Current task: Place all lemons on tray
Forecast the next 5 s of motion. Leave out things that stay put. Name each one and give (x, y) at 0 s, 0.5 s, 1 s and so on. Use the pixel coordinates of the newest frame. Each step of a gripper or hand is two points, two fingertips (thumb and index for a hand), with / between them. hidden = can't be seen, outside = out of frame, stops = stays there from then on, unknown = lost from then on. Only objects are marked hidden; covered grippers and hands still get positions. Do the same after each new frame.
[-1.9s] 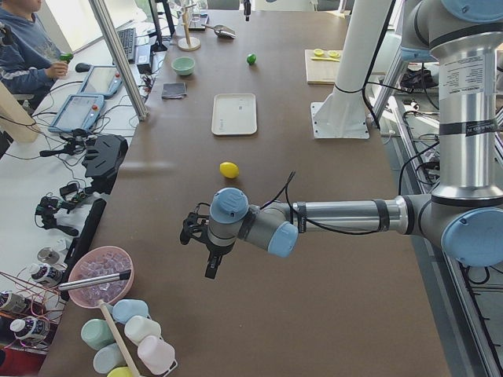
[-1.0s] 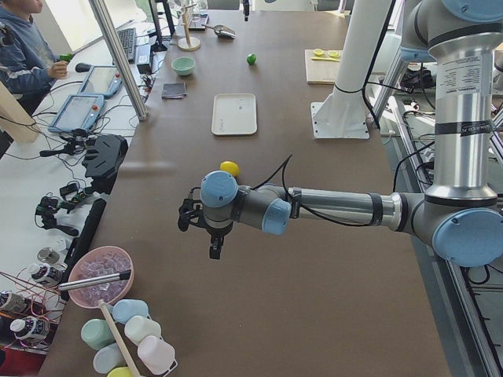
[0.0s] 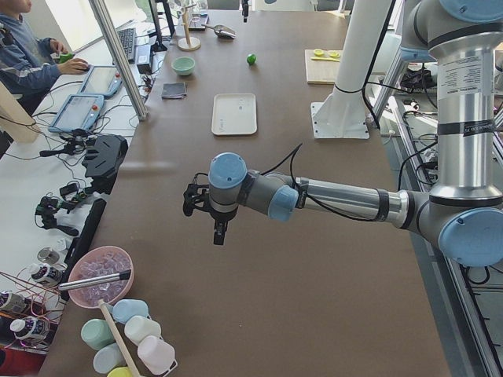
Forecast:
yellow lemon: hidden hidden (229, 170) (229, 170) (229, 170) (231, 163) (233, 146) (235, 130) (236, 119) stops
left gripper: (218, 245)/(219, 242) (216, 209)/(214, 206) (215, 184)/(212, 181) (216, 178)/(212, 174) (217, 172)/(213, 168) (223, 165)/(217, 160) (225, 148)/(220, 144) (227, 132)/(224, 127) (229, 121)/(227, 116) (230, 119)/(229, 114) (231, 117)/(232, 112)
right gripper: (244, 23)/(246, 22) (247, 34)/(245, 30) (250, 44)/(245, 39) (251, 52)/(245, 47) (252, 58)/(246, 55) (252, 59)/(247, 56) (248, 60)/(245, 57) (244, 61)/(243, 58) (243, 62)/(243, 59) (247, 62)/(247, 58) (251, 61)/(251, 57)
human hand on the left: (60, 53)/(66, 53) (40, 24)/(40, 21) (28, 6)/(24, 2) stops

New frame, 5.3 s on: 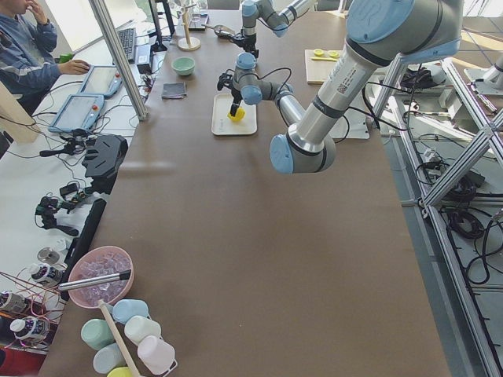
green lime: hidden (248, 60) (243, 76) (236, 94) (235, 97) (234, 100) stops
left gripper: (232, 116)/(233, 111) (222, 118)/(223, 114) (216, 137)/(214, 133) (211, 155)/(208, 151) (213, 179)/(210, 175) (215, 204)/(213, 200) (219, 227)/(218, 224) (230, 250)/(230, 247) (236, 261)/(236, 257) stops
right gripper: (253, 61)/(253, 57) (250, 62)/(247, 58) (243, 78)/(240, 74) (236, 95)/(233, 91) (236, 68)/(234, 65) (235, 41)/(235, 39) (235, 22)/(236, 20) outside outside outside outside
human hand on the left: (28, 9)/(24, 3) (30, 7)/(26, 2) (30, 6)/(26, 1) (30, 6)/(27, 1) (42, 25)/(42, 21) (53, 44)/(58, 40) (62, 56)/(69, 54) (64, 54)/(71, 52) stops

